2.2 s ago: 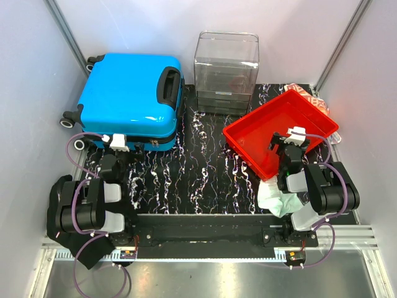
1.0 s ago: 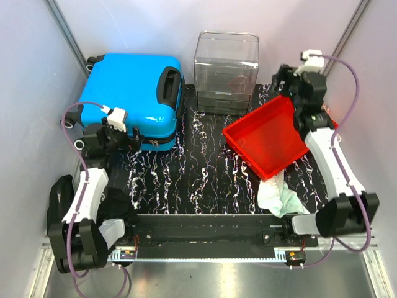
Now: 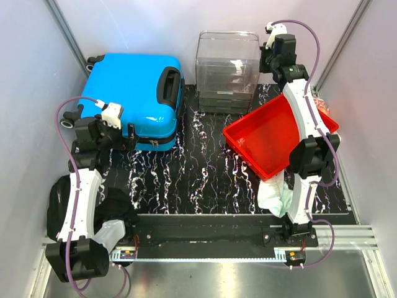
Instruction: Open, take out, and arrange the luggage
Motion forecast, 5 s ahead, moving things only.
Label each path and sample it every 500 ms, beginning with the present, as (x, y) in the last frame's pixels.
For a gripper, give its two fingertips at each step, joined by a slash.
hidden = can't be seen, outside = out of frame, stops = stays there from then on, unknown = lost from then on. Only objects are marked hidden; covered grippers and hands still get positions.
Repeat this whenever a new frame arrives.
clear plastic drawer organizer: (228, 73) (243, 74) (266, 74) (285, 73) stops
red plastic tray: (280, 134) (283, 136) (291, 142) (298, 147) stops
white and mint cloth: (280, 196) (279, 198) (278, 202) (277, 205) stops
robot's left gripper: (117, 132)/(138, 137) (118, 133)/(138, 138) (118, 133)/(138, 139) (118, 133)/(138, 139) (114, 129)/(135, 134) (110, 130)/(133, 134) (110, 131)/(132, 135) (110, 131)/(132, 135) (115, 132)/(136, 138) (120, 132)/(140, 140) (112, 126)/(133, 134)
robot's right gripper: (262, 62)/(262, 62) (280, 60)/(280, 60) (317, 66)/(317, 66) (321, 67)/(336, 67) (256, 52)/(280, 49) (185, 88)/(202, 85) (168, 95)/(183, 92) (168, 91)/(180, 89) (193, 92)/(197, 92) (204, 93)/(208, 92) (204, 93)/(208, 92)

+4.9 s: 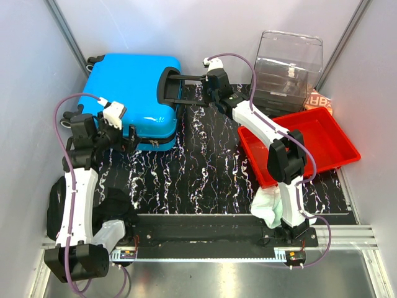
blue hard-shell suitcase: (129, 102) (129, 102) (129, 102) (130, 103) (133, 106) (138, 109) (153, 115) (157, 116) (159, 115) stops
robot's left gripper: (121, 131)/(140, 139) (75, 113)/(97, 125) (69, 121)/(81, 140) (68, 111)/(75, 128) (75, 115)/(77, 124) (90, 132)/(91, 141) (109, 139)/(110, 148) (109, 138)/(111, 148) (112, 138)/(114, 147) (117, 137)/(119, 147) (117, 138)/(119, 147)
robot's right gripper: (204, 93)/(207, 92) (205, 93)/(209, 92) (205, 93)/(209, 92) (205, 93)/(209, 92) (205, 92)/(209, 92) (216, 93)/(219, 93) (228, 98)/(232, 97) (200, 100)/(204, 99) (201, 107)/(219, 103) (228, 101)/(228, 101) (211, 101)/(211, 101)

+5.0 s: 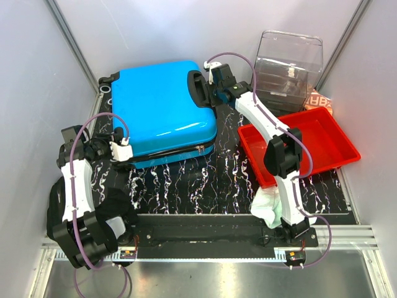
robot's right gripper: (212, 102)/(212, 102) (229, 118)/(239, 116) (212, 153)/(222, 149) (203, 147)/(209, 145) (204, 152)/(210, 150) (203, 151)/(207, 150) (203, 149)/(203, 149) (210, 147)/(210, 147) (220, 141)/(220, 141) (224, 135)/(224, 135) (222, 125)/(222, 125)

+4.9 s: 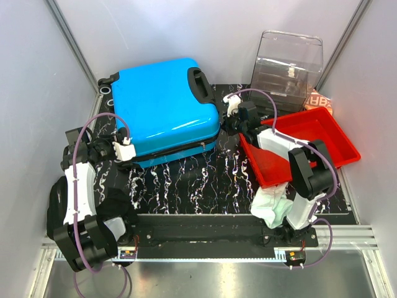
blue hard-shell suitcase: (164, 112) (164, 112) (148, 117) (139, 119) (137, 119) (137, 119) (135, 122) (133, 128) (132, 131) stops
robot's left gripper: (120, 138)/(123, 148) (116, 133)/(125, 149) (150, 129)/(159, 138) (178, 117)/(189, 125) (181, 120)/(191, 127) (181, 120)/(188, 125) (178, 127)/(184, 132) (168, 140)/(173, 147) (162, 149)/(166, 155) (160, 150)/(164, 157) (155, 150)/(163, 163)
robot's right gripper: (223, 126)/(223, 126) (218, 126)/(218, 126) (201, 143)/(201, 143) (185, 157)/(185, 157) (185, 157)/(185, 157) (187, 155)/(187, 155) (189, 148)/(189, 148) (194, 138)/(194, 138) (201, 127)/(201, 127) (197, 120)/(197, 120) (192, 119)/(192, 119)

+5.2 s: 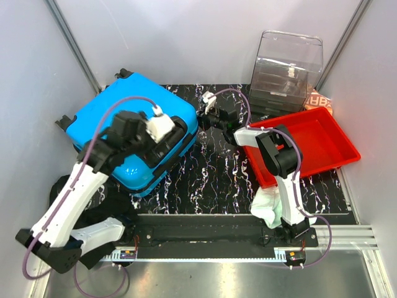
blue hard-shell suitcase: (131, 132) (131, 132) (133, 133) (137, 131) (143, 127) (134, 129) (126, 131) (120, 132) stops
robot's left gripper: (142, 131)/(158, 151) (74, 143)/(91, 147) (57, 162)/(71, 162) (62, 127)/(75, 129) (112, 93)/(124, 98) (110, 108)/(122, 115) (108, 136)/(115, 154) (104, 149)/(108, 169) (110, 156)/(112, 176) (113, 163)/(113, 171) (113, 163)/(113, 171)
robot's right gripper: (192, 120)/(192, 120) (192, 121)/(192, 121) (192, 122)/(192, 122) (196, 134)/(196, 134) (189, 155)/(189, 155) (165, 170)/(165, 170) (165, 172)/(165, 172) (165, 173)/(165, 173) (165, 173)/(165, 173) (164, 173)/(164, 172) (164, 171)/(166, 168)

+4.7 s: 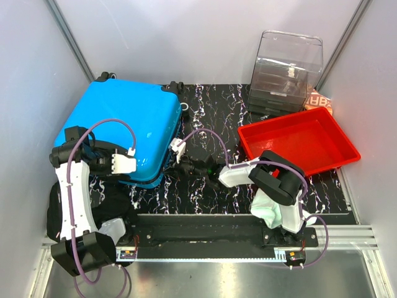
blue hard-shell suitcase: (120, 132) (120, 132) (120, 132) (120, 132) (120, 132) (120, 132) (120, 131) (120, 130) (117, 127) stops
robot's left gripper: (113, 163)/(113, 171) (113, 163)/(113, 171) (113, 163)/(113, 171) (113, 163)/(112, 171) (113, 163)/(112, 171) (112, 163)/(112, 171) (111, 162)/(111, 170) (110, 161)/(110, 169) (111, 161)/(110, 168) (108, 161)/(108, 169) (106, 146)/(113, 170)
robot's right gripper: (164, 172)/(165, 170) (164, 171)/(166, 166) (164, 171)/(167, 164) (165, 174)/(169, 165) (163, 173)/(165, 167) (165, 170)/(165, 170) (174, 147)/(174, 147) (184, 118)/(184, 118) (181, 105)/(181, 105) (173, 96)/(173, 96) (175, 109)/(175, 109)

